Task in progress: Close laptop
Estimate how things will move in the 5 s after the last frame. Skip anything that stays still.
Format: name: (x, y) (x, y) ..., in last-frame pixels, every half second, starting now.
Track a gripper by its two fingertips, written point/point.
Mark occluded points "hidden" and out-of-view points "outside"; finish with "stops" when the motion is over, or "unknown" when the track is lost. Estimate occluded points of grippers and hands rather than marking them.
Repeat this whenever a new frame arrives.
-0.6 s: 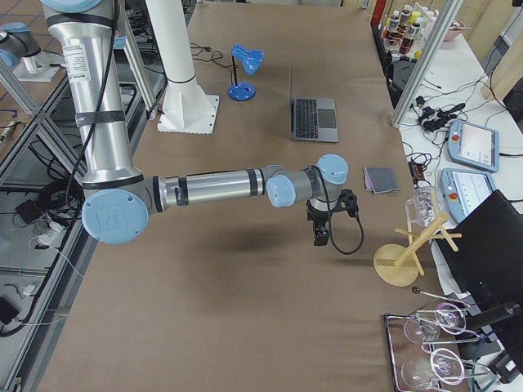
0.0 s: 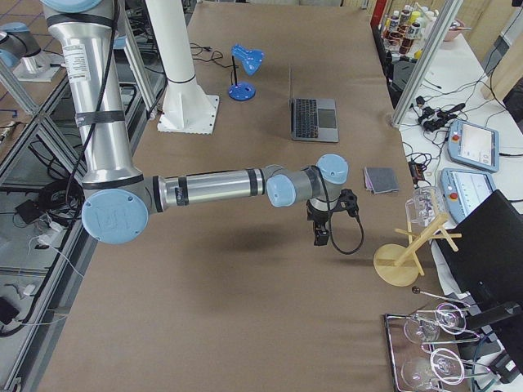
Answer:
robot's left gripper: outside outside outside outside (283, 3)/(285, 7) (276, 34)/(277, 35) (274, 61)/(274, 61) (275, 68)/(275, 68) (276, 71)/(276, 71) (279, 71)/(279, 71) (286, 71)/(286, 71)
robot's right gripper: (310, 221)/(317, 244) (310, 220)/(317, 243) (311, 220)/(317, 242) (313, 196)/(317, 219) (296, 153)/(297, 168) (273, 126)/(273, 128) (264, 112)/(264, 112) (266, 108)/(266, 108) (270, 105)/(270, 105) (276, 103)/(276, 103) (289, 102)/(289, 102)

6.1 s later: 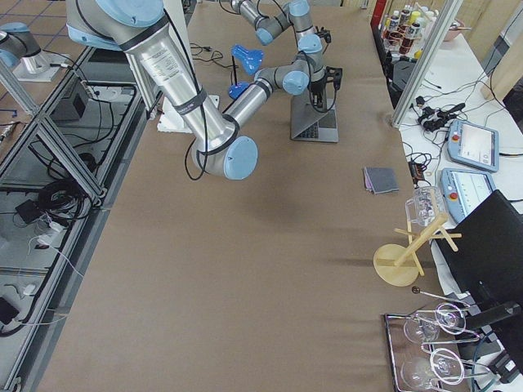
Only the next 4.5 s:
robot's left gripper: (321, 83)/(321, 83) (326, 93)/(326, 93) (327, 97)/(327, 97) (326, 99)/(326, 99) (324, 72)/(324, 72) (310, 28)/(310, 28) (295, 1)/(295, 1) outside outside outside
robot's right gripper: (325, 112)/(325, 112) (330, 125)/(330, 125) (329, 132)/(329, 132) (328, 131)/(328, 131) (332, 132)/(332, 132) (328, 152)/(328, 152) (313, 209)/(313, 209) (291, 258)/(291, 258) (283, 269)/(283, 269) (282, 261)/(285, 276)

